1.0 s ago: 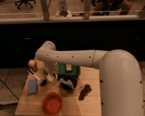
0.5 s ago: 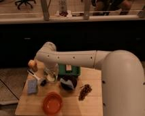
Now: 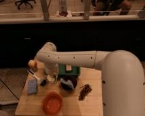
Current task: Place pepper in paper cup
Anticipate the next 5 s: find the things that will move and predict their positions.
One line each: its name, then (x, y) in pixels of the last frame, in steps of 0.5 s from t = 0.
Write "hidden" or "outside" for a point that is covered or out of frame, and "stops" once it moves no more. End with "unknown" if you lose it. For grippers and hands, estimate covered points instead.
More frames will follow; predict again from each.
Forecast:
green pepper: (50, 75) (49, 78) (49, 83) (47, 93) stops

